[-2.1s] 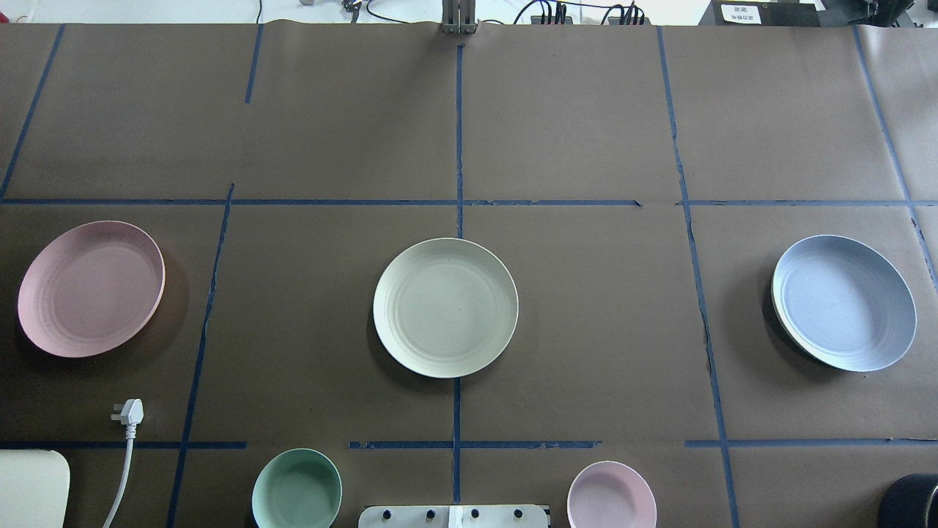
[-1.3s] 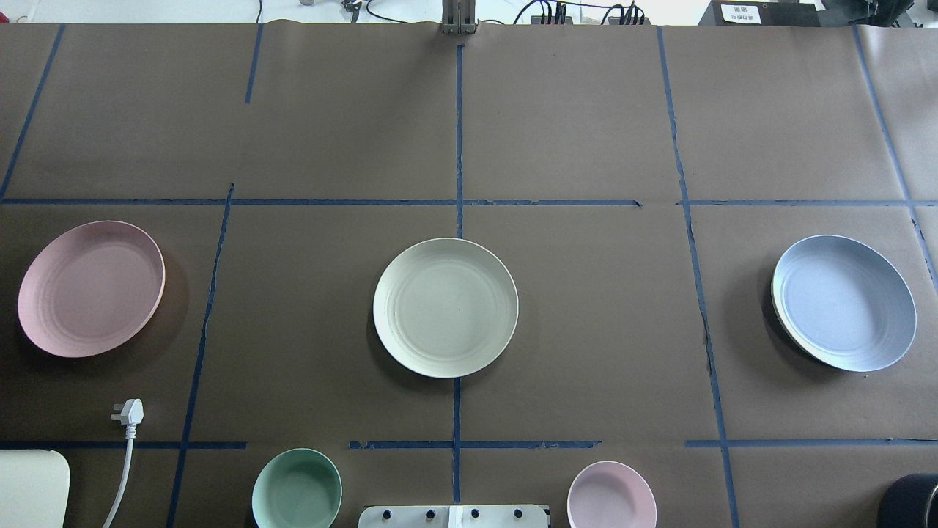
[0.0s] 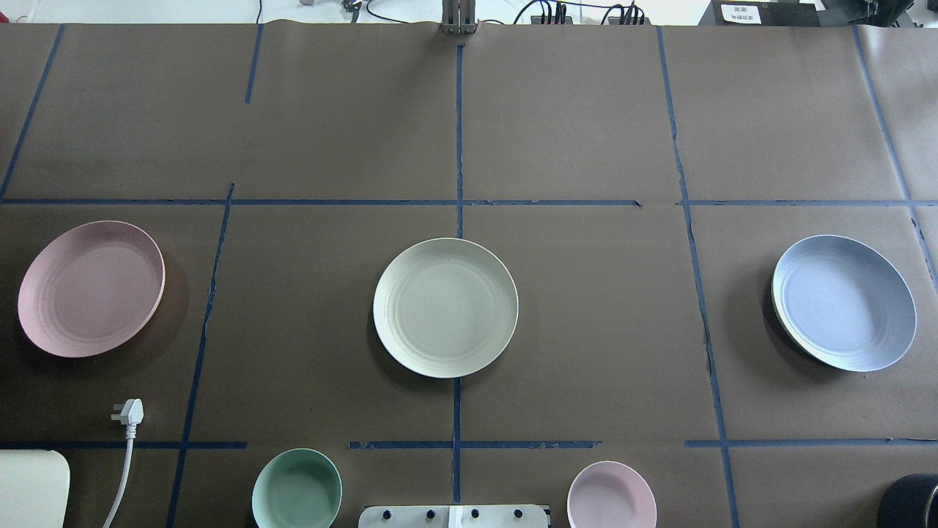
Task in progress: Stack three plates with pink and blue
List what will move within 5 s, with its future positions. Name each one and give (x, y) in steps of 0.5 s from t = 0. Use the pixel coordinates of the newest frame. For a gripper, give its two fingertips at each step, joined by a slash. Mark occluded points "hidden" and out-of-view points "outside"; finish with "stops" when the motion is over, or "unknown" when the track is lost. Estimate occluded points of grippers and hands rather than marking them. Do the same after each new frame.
pink plate: (91, 289) (91, 289) (91, 289) (100, 284) (165, 248) (232, 222) (313, 254) (394, 286) (451, 309) stops
robot's left gripper: outside outside/(16, 265) outside/(41, 278) (24, 285)/(53, 286) (60, 270)/(64, 270) (179, 222)/(182, 221) (365, 284)/(367, 283) (383, 307)/(386, 307) (384, 316)/(388, 315) (365, 291)/(408, 279) (349, 273)/(398, 257)

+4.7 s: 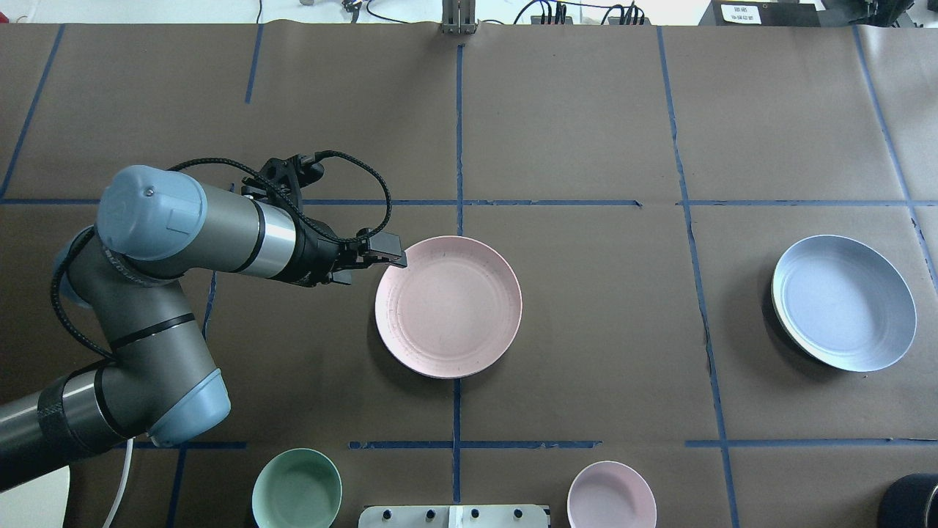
blue plate: (844, 302) (844, 302) (844, 302) (844, 302) (843, 304) (805, 285) (702, 255) (553, 281) (443, 301) stops
robot's left gripper: (355, 277)/(404, 261) (348, 273)/(397, 256) (347, 273)/(396, 256) (339, 269)/(388, 252) (272, 260)/(320, 241) (212, 258)/(260, 235) (163, 259)/(211, 234) stops
robot's right gripper: outside (929, 273)/outside (905, 291)/outside (891, 299)/(920, 296) (889, 301)/(906, 300) (883, 290)/(885, 289) (758, 239)/(761, 240) (573, 279)/(575, 280) (509, 317)/(512, 318) (510, 318)/(512, 319) (512, 314)/(521, 317)

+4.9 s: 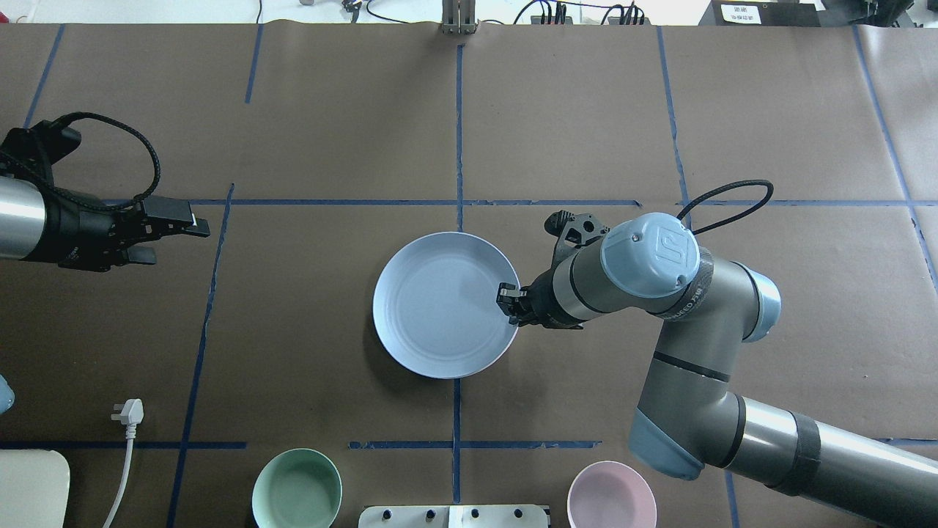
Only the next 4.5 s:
robot's left gripper: (159, 255)/(207, 230) (119, 271)/(170, 255) outside/(40, 268) outside outside outside outside outside stops
robot's right gripper: (513, 318)/(516, 319) (540, 277)/(581, 293) (707, 212)/(758, 226) (889, 201)/outside outside outside outside outside outside outside

